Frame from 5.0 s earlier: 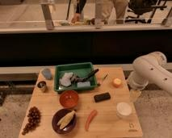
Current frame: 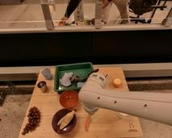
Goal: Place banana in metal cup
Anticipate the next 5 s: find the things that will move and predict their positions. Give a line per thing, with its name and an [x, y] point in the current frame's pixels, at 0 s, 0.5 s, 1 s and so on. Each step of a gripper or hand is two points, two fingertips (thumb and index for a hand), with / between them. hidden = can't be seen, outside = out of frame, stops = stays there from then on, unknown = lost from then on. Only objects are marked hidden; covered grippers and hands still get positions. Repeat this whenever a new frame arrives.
human hand: [65, 23]/[61, 24] [65, 20]/[60, 21] [84, 10]/[81, 12] outside outside outside outside outside outside outside outside
robot's right gripper: [94, 120]/[82, 100] [89, 120]/[77, 101] [87, 120]/[75, 101] [86, 118]/[74, 100] [84, 118]/[73, 101] [80, 118]/[71, 102] [78, 117]/[70, 104] [77, 116]/[70, 106] [77, 115]/[71, 107] [74, 111]/[74, 110] [76, 114]/[71, 107]

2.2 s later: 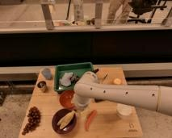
robot's right gripper: [82, 118]/[72, 102] [80, 118]/[71, 103] [78, 117]/[70, 105] [77, 116]/[70, 106] [76, 113]/[73, 108] [74, 111]/[73, 110] [77, 116]/[70, 106] [78, 119]/[69, 103] [77, 118]/[69, 104] [77, 116]/[70, 106] [77, 115]/[73, 108]

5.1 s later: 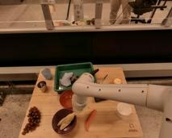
peeled banana: [67, 121] [64, 120] [57, 115] [54, 106] [53, 95] [51, 88] [49, 85] [48, 83] [47, 82] [46, 82] [46, 82]
robot's right gripper: [77, 114]/[74, 109] [73, 111]/[72, 110] [64, 106]/[63, 104] [62, 92]/[61, 91] [61, 85]/[60, 84] [59, 79]/[58, 78] [57, 77]/[56, 76] [56, 74]/[56, 74] [55, 74]/[55, 73] [54, 73]/[53, 72] [53, 74]/[52, 73]

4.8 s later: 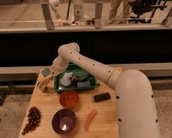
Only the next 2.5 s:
peeled banana: [46, 82] [45, 82] [44, 84] [43, 86] [42, 88] [41, 88]
robot's right gripper: [53, 73]/[52, 73] [52, 74]/[52, 73] [51, 76]/[50, 75] [50, 79]/[47, 76] [51, 83]/[42, 74] [51, 83]/[39, 73]

